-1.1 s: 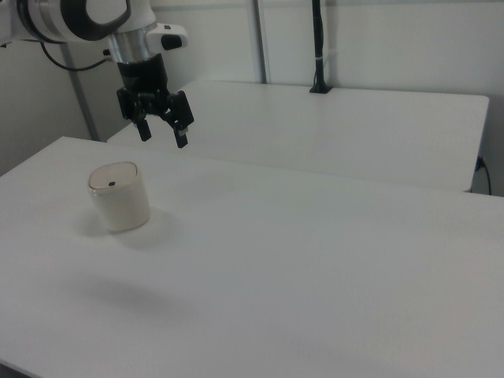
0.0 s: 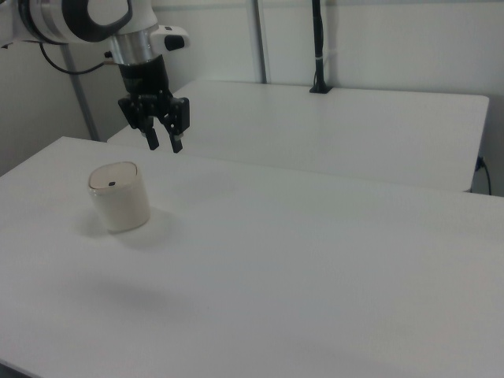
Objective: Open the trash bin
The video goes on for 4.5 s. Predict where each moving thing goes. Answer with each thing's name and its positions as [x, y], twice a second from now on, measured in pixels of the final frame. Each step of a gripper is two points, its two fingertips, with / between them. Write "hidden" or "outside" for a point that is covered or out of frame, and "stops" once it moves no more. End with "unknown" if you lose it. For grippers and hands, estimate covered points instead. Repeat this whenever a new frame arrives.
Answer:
cream trash bin lid: [113, 176] [113, 176] [113, 176] [113, 175] [113, 173] [112, 170] [111, 161] [109, 153] [109, 149] [109, 149]
gripper: [179, 149]/[155, 147] [165, 154]/[165, 154] [146, 162]/[145, 162] [107, 170]/[107, 170] [112, 178]/[112, 179] [110, 166]/[110, 166] [117, 137]/[116, 137] [153, 141]/[151, 141] [166, 151]/[146, 147] [171, 149]/[137, 142]

